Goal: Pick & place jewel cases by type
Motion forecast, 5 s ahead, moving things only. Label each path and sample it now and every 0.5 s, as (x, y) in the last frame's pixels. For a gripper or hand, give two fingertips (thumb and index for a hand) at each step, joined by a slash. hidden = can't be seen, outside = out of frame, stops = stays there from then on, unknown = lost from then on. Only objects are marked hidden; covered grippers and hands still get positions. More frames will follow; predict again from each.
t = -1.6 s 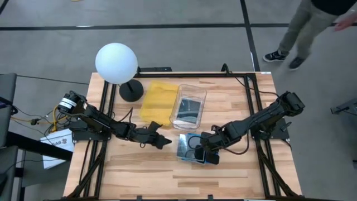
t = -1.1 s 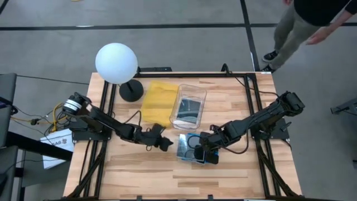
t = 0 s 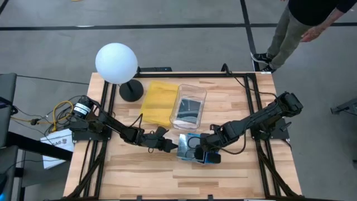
clear jewel case with black insert: (191, 147) (190, 147) (190, 147) (190, 147) (190, 147) (189, 148) (188, 149) (187, 150) (185, 150) (181, 147) (181, 147)
clear jewel case with black insert: (192, 150) (192, 150) (192, 150) (192, 150) (192, 150) (191, 150) (190, 150) (189, 151) (188, 151) (185, 150) (185, 150)
hand on the right: (302, 36)/(301, 41) (295, 32)/(294, 38) (287, 29)/(288, 34) (286, 24)/(288, 29) (286, 21)/(288, 26) outside outside outside outside outside outside
robot's left gripper: (176, 146)/(178, 147) (177, 146)/(179, 146) (177, 145)/(179, 146) (177, 145)/(179, 146) (177, 146)/(179, 147) (177, 146)/(179, 147) (177, 146)/(179, 147) (176, 146)/(178, 147) (175, 149)/(177, 150) (169, 143)/(171, 145) (165, 144)/(168, 146)
robot's right gripper: (209, 147)/(209, 147) (208, 149)/(208, 149) (204, 151)/(204, 151) (200, 144)/(200, 144) (207, 148)/(207, 148) (207, 150)/(207, 150) (203, 150)/(203, 150) (200, 150)/(200, 150) (200, 149)/(200, 149) (197, 149)/(197, 149) (196, 150)/(196, 150)

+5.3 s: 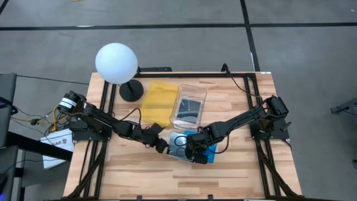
clear jewel case with black insert: (181, 147) (182, 147) (182, 148) (177, 148) (173, 148) (170, 143) (167, 138) (164, 134) (163, 127) (166, 113) (177, 105)
clear jewel case with black insert: (185, 150) (185, 150) (185, 150) (185, 152) (182, 151) (180, 147) (179, 146) (176, 149) stops
blue jewel case: (196, 147) (196, 147) (196, 147) (195, 149) (193, 150) (191, 146) (189, 144) (187, 147) stops
blue jewel case: (201, 147) (201, 147) (201, 147) (201, 146) (201, 145) (201, 142) stops
clear plastic container: (188, 108) (188, 108) (188, 108) (188, 108) (189, 106) (191, 102) (192, 99) stops
clear jewel case with black insert: (189, 111) (189, 111) (189, 111) (189, 111) (189, 109) (191, 104) (192, 102) stops
robot's left gripper: (167, 144)/(169, 145) (170, 146)/(172, 148) (172, 147)/(174, 149) (173, 148)/(174, 150) (170, 148)/(171, 150) (166, 140)/(167, 142) (165, 140)/(166, 142) (161, 134)/(162, 136) (159, 129)/(160, 131) (162, 113)/(164, 115) (172, 103)/(173, 106)
robot's right gripper: (197, 150)/(197, 150) (196, 149)/(196, 149) (196, 149)/(196, 149) (190, 148)/(190, 148) (190, 146)/(190, 146) (191, 144)/(191, 144) (193, 143)/(193, 143) (195, 145)/(195, 145) (204, 144)/(204, 144) (218, 134)/(218, 134) (227, 128)/(227, 128)

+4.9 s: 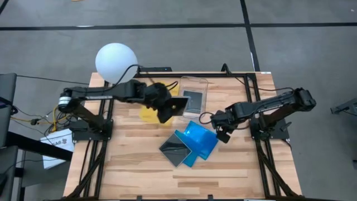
clear jewel case with black insert: (175, 106) (182, 100) (189, 95) (190, 96) (190, 97) (191, 98) (188, 98) (184, 82) (182, 73) (182, 73) (188, 84)
clear plastic container: (192, 99) (192, 99) (192, 99) (192, 99) (192, 99) (192, 99) (192, 99) (192, 99) (194, 100) (203, 101) (206, 101)
clear jewel case with black insert: (192, 102) (192, 102) (192, 102) (192, 102) (192, 102) (192, 102) (192, 102) (192, 102) (192, 102) (202, 105) (205, 105)
robot's left gripper: (170, 106)/(171, 109) (178, 93)/(180, 96) (180, 88)/(181, 91) (184, 92)/(184, 95) (185, 95)/(184, 98) (186, 97)/(186, 100) (182, 99)/(181, 101) (177, 80)/(178, 83) (174, 73)/(174, 76) (174, 74)/(175, 77) (180, 83)/(180, 86)
robot's right gripper: (227, 129)/(227, 129) (226, 124)/(226, 124) (226, 122)/(226, 122) (226, 119)/(226, 119) (226, 118)/(226, 118) (225, 118)/(225, 118) (221, 117)/(221, 117) (206, 115)/(206, 115) (203, 119)/(203, 119) (217, 113)/(217, 113) (224, 103)/(224, 103)

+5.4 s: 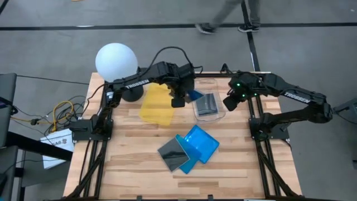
clear jewel case with black insert: (192, 93) (197, 94) (202, 95) (204, 96) (204, 98) (204, 101) stops
hand on the right: outside outside (98, 6)/(102, 8) (57, 19)/(61, 21) (2, 35)/(6, 38) outside outside outside outside outside outside
robot's left gripper: (184, 92)/(184, 95) (192, 90)/(192, 93) (195, 96)/(195, 99) (198, 92)/(197, 94) (198, 95)/(198, 97) (199, 90)/(199, 93) (199, 93)/(199, 95) (204, 89)/(203, 91) (204, 89)/(202, 91) (207, 89)/(203, 93) (203, 89)/(199, 94)

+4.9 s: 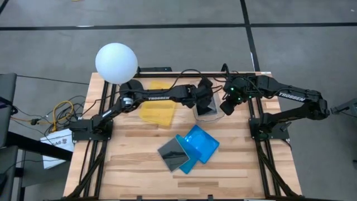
robot's left gripper: (205, 88)/(200, 92) (198, 92)/(194, 97) (198, 90)/(194, 96) (199, 91)/(198, 98) (192, 101)/(193, 108) (189, 112)/(190, 118) (186, 120)/(187, 127) (168, 131)/(170, 136) (161, 143)/(163, 148) (158, 142)/(160, 147) (160, 145)/(162, 151)
robot's right gripper: (226, 102)/(226, 102) (226, 102)/(226, 102) (226, 102)/(226, 102) (226, 103)/(226, 103) (226, 106)/(226, 106) (229, 111)/(229, 111) (229, 115)/(229, 115) (218, 124)/(218, 124) (204, 142)/(204, 142) (193, 155)/(193, 155) (187, 164)/(187, 164)

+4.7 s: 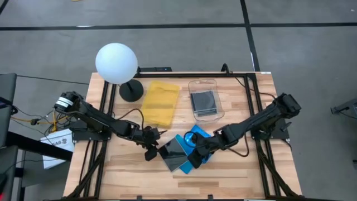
clear jewel case with black insert: (173, 155) (173, 155) (174, 160) (175, 166) (175, 167) (175, 167) (175, 167) (174, 166) (172, 165) (170, 162) (170, 163)
hand on the left: outside outside outside outside outside (65, 23)/(62, 29) (92, 17)/(89, 22) (132, 7)/(129, 11) (178, 5)/(175, 8) outside outside
robot's left gripper: (159, 145)/(160, 151) (161, 145)/(162, 151) (163, 146)/(163, 152) (163, 150)/(163, 156) (163, 152)/(163, 157) (161, 156)/(162, 161) (163, 160)/(164, 165) (163, 161)/(164, 166) (164, 161)/(164, 166) (164, 162)/(165, 166) (163, 164)/(164, 166)
robot's right gripper: (191, 158)/(191, 158) (188, 166)/(188, 166) (188, 164)/(188, 164) (189, 163)/(189, 163) (192, 170)/(192, 170) (193, 176)/(193, 176) (192, 176)/(192, 176) (189, 178)/(189, 178) (185, 174)/(185, 174) (179, 167)/(179, 167) (182, 165)/(182, 165)

